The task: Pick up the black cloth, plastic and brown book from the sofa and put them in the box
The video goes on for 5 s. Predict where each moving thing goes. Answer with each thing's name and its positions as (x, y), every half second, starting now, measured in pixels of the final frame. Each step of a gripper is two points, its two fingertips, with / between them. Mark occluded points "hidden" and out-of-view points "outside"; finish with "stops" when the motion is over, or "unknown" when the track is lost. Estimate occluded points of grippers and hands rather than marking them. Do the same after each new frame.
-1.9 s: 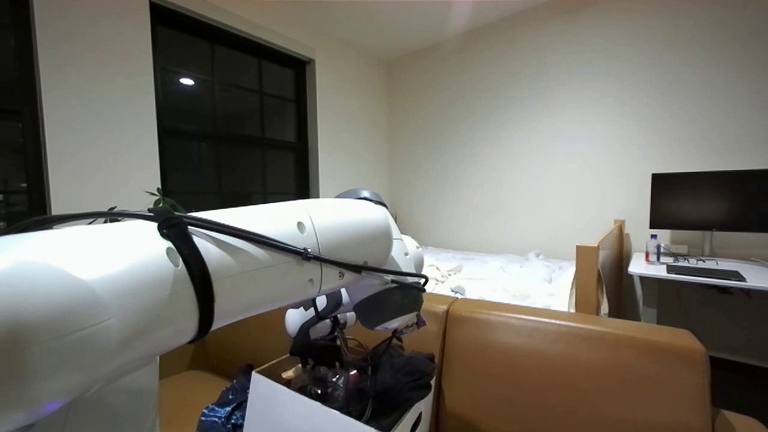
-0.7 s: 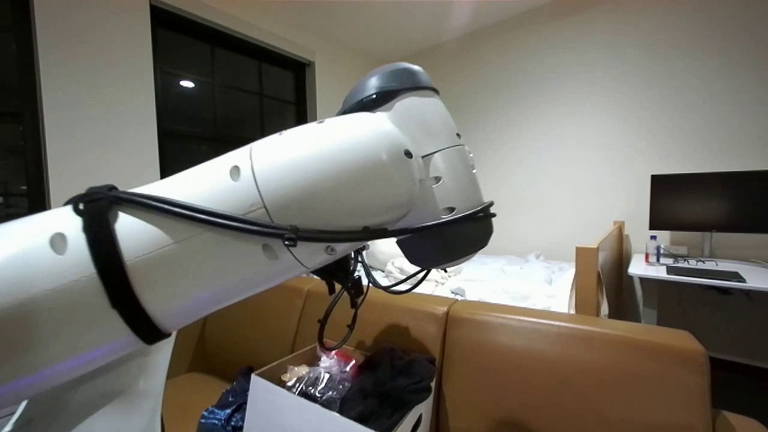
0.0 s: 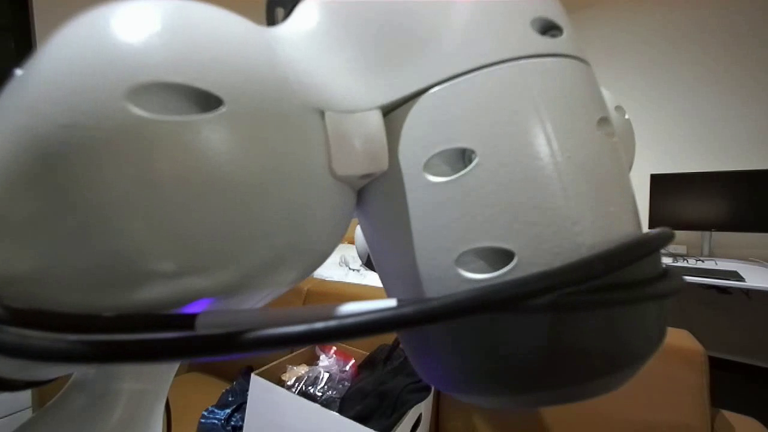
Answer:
gripper: (420, 282)/(401, 257) (361, 244)/(337, 227) (325, 228)/(303, 216) (331, 225)/(316, 217) (378, 237)/(371, 231) (386, 237)/(381, 231) (476, 246)/(467, 250) (519, 316)/(496, 318) (507, 324)/(484, 323) (510, 326)/(485, 326) (555, 367)/(515, 369)

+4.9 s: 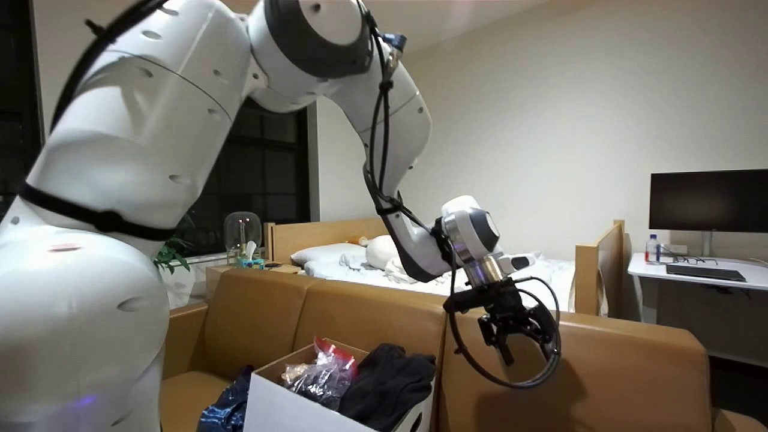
gripper: (550, 361)/(512, 363) (570, 430)/(526, 423) outside outside outside outside outside outside outside outside outside

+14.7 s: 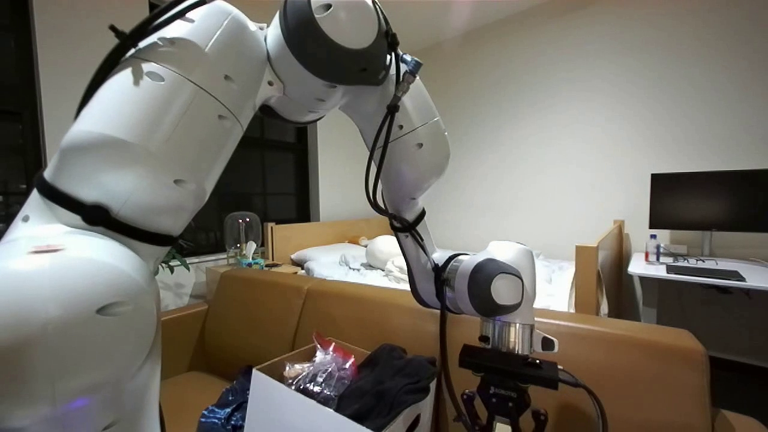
brown book: (503, 431) (451, 386) (398, 342) (358, 312) (365, 340) (370, 362) (374, 384) stops
clear plastic bag with red top: (325, 373) (325, 373) (325, 373) (325, 373) (326, 372) (335, 374) (343, 375) stops
gripper: outside (500, 356)/(486, 357) (411, 289)/(400, 294) (344, 268)/(334, 272) (361, 311)/(352, 315) (366, 353)/(357, 356) (377, 365)/(368, 368) (379, 384)/(363, 388) (397, 364)/(366, 374) (407, 312)/(375, 324) (427, 309)/(388, 308)

